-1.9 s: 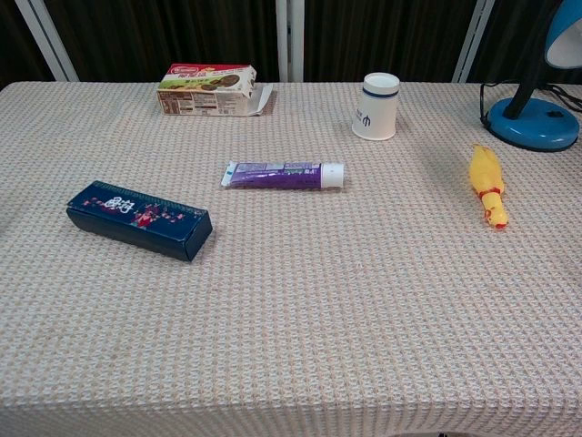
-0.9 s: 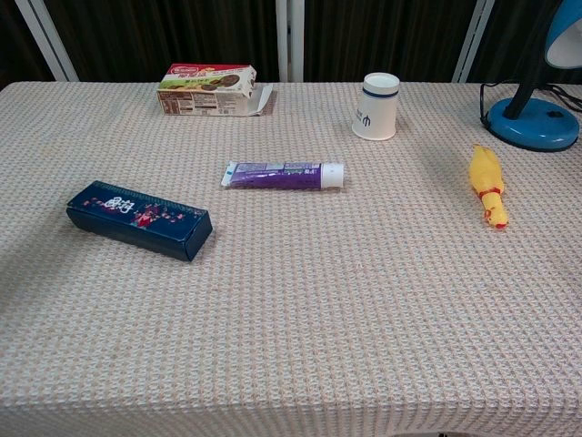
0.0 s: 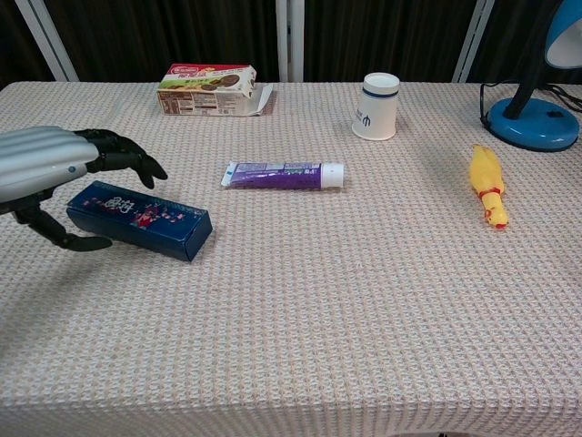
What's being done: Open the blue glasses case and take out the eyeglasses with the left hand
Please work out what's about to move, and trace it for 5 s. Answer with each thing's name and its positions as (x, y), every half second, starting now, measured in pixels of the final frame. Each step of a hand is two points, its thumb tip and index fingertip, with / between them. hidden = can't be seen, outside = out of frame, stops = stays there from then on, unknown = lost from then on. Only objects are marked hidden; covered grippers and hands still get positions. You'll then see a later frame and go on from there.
blue glasses case: (139, 219) (139, 219) (140, 219) (143, 219) (145, 219) (145, 217) (144, 219) (135, 221) (131, 224) (131, 210) (131, 210)
left robot hand: (111, 243)/(166, 178) (125, 229)/(172, 181) (126, 230)/(171, 182) (130, 229)/(170, 185) (133, 225)/(164, 192) (135, 220)/(159, 196) (137, 216)/(159, 196) (137, 211)/(155, 194) (137, 205)/(154, 193) (126, 170)/(154, 143) (106, 153)/(136, 92)

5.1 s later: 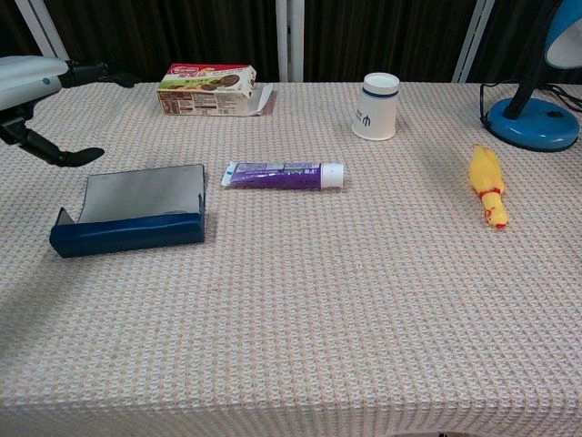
blue glasses case: (131, 210) (131, 211) (131, 211) (139, 229) (159, 245) (169, 251) (169, 251) (163, 256) (141, 268) (121, 282) (117, 293)
thin-framed eyeglasses: hidden hidden hidden hidden (180, 243) (205, 240) (205, 240) (197, 239) (167, 239) (136, 247) (120, 255)
left robot hand: (104, 151)/(133, 86) (34, 214)/(94, 154) (32, 238)/(96, 180) (51, 262)/(122, 210) (135, 259)/(202, 213) (191, 228)/(253, 186) (215, 183)/(265, 143) (207, 187)/(255, 155) (160, 178)/(209, 159) (121, 185)/(173, 160) (110, 203)/(163, 151)

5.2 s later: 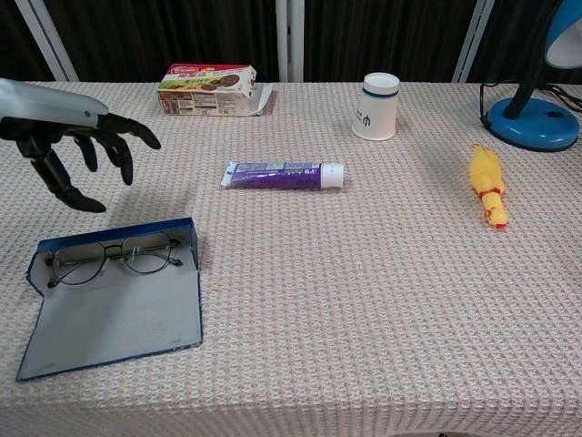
blue glasses case: (115, 298) (115, 298) (115, 298) (115, 298) (115, 298) (116, 298) (124, 294) (136, 277) (141, 250) (146, 232) (151, 218)
thin-framed eyeglasses: (114, 259) (114, 259) (114, 259) (114, 259) (114, 259) (114, 259) (117, 257) (123, 247) (131, 231) (145, 235) (147, 232)
left robot hand: (105, 209)/(159, 147) (125, 230)/(170, 164) (136, 246)/(174, 185) (140, 246)/(176, 189) (140, 244)/(175, 192) (144, 238)/(180, 194) (147, 233)/(182, 190) (151, 220)/(186, 176) (155, 200)/(191, 154) (162, 184)/(200, 138) (164, 171)/(207, 126)

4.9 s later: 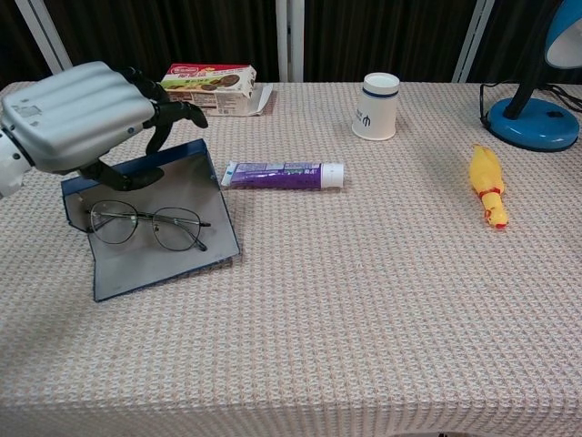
blue glasses case: (150, 218) (155, 216) (147, 215) (138, 215) stops
thin-framed eyeglasses: (147, 226) (147, 256) (142, 250) (137, 242) (137, 242) (137, 242) (137, 242) (137, 242) (133, 255) (129, 254) (147, 237)
left robot hand: (164, 171)/(206, 127) (167, 170)/(211, 126) (153, 168)/(191, 112) (135, 168)/(168, 92) (144, 189)/(171, 110) (144, 236)/(165, 157) (145, 253)/(167, 178) (148, 251)/(169, 187) (151, 255)/(172, 208) (155, 256)/(177, 216) (172, 239)/(193, 203)

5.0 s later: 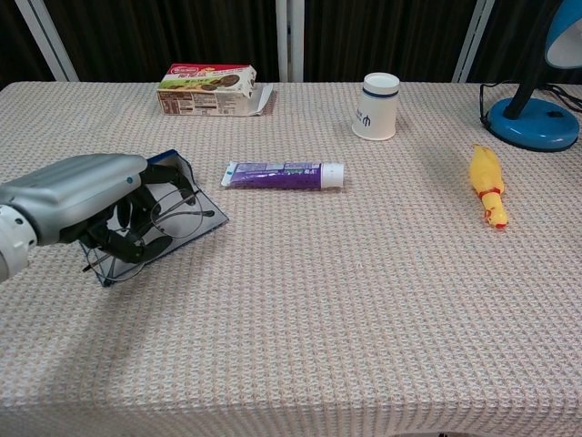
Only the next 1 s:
thin-framed eyeglasses: (147, 237) (244, 242) (291, 255)
left robot hand: (172, 239)/(193, 203) (265, 249)/(290, 217) (294, 266)/(322, 228)

